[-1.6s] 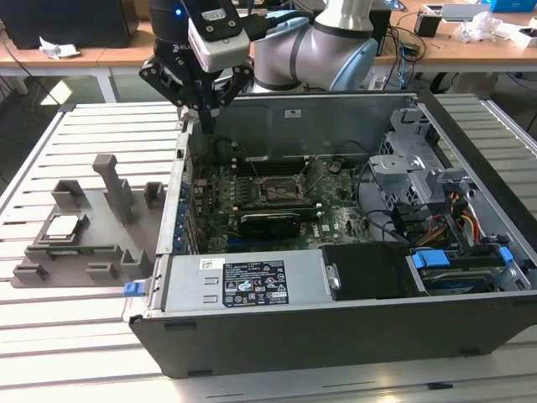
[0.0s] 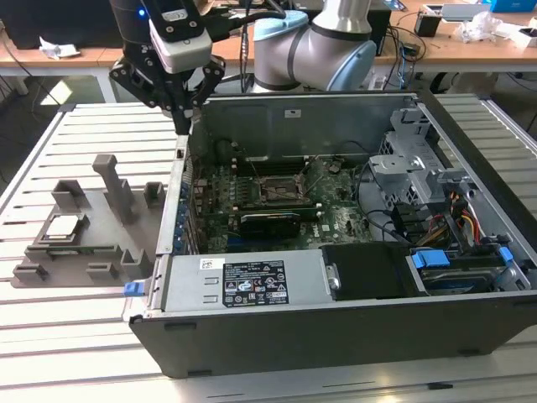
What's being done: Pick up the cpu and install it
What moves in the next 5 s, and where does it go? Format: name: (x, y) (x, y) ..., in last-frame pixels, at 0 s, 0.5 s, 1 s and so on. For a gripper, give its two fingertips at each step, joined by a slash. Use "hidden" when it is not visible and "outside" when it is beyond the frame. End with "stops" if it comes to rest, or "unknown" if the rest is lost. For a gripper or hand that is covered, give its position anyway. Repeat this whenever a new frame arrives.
gripper: (187, 132)/(187, 132) (179, 132)/(179, 132) (172, 132)/(171, 132) (161, 132)/(161, 132) (152, 132)/(152, 132) (143, 133)/(143, 133) (136, 133)/(136, 133) (128, 133)/(127, 133) (121, 133)/(120, 133) (112, 133)/(111, 133) (104, 134)/(103, 134)

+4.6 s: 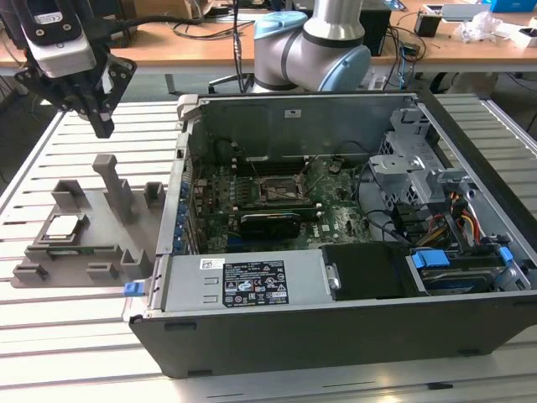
gripper: (111, 133)/(110, 133) (102, 134)/(102, 134) (93, 134)/(92, 134) (86, 134)/(86, 134) (82, 134)/(81, 134) (76, 135)/(76, 135) (71, 135)/(70, 135) (66, 135)/(66, 135) (61, 135)/(60, 135) (55, 136)/(55, 136) (51, 136)/(51, 136)

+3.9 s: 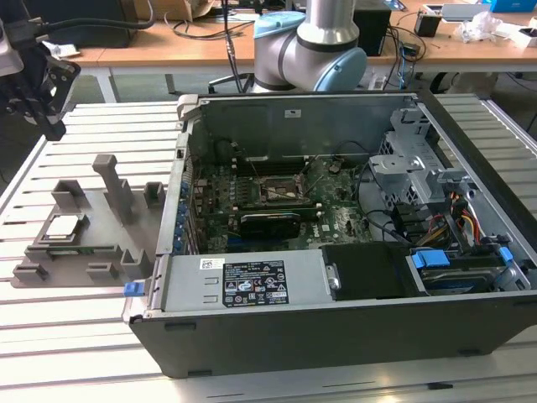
gripper: (63, 135)/(62, 135) (56, 135)/(56, 135) (52, 136)/(51, 136) (48, 136)/(48, 136) (44, 136)/(44, 136) (40, 136)/(40, 136) (37, 136)/(36, 136) (31, 137)/(30, 137) (25, 138)/(24, 138) (19, 137)/(19, 137) (13, 135)/(13, 135)

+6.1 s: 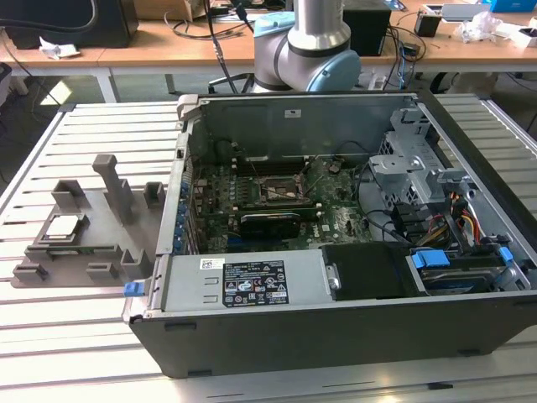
gripper: (1, 134)/(1, 134) (1, 134)/(0, 134) (1, 134)/(0, 134) (1, 134)/(0, 134) (8, 134)/outside (20, 131)/outside (17, 135)/outside stops

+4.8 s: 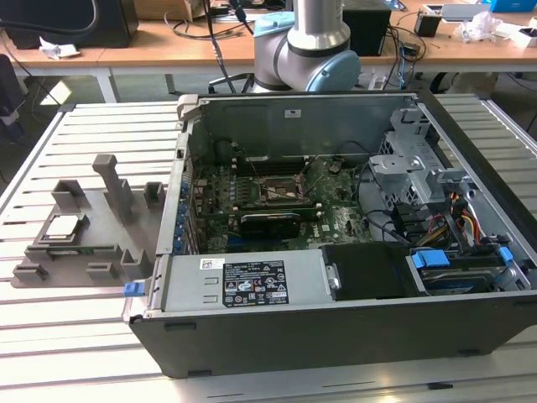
gripper: (19, 136)/outside (19, 138)/outside (21, 140)/outside (22, 141)/outside (22, 143)/outside (24, 144)/outside (25, 146)/outside (26, 148)/outside (27, 149)/outside stops

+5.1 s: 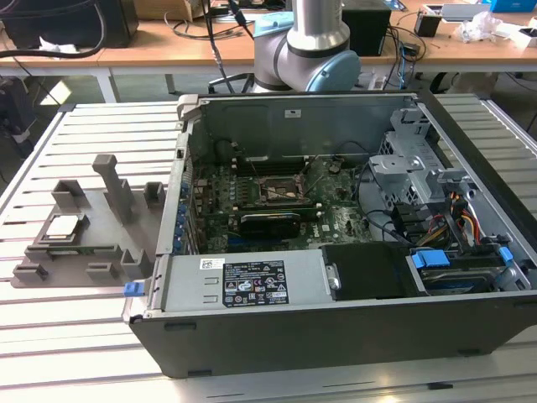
gripper: (29, 153)/outside (30, 154)/outside (30, 154)/outside (31, 155)/outside (32, 157)/outside (34, 160)/outside (35, 162)/outside (36, 164)/outside (37, 166)/outside stops

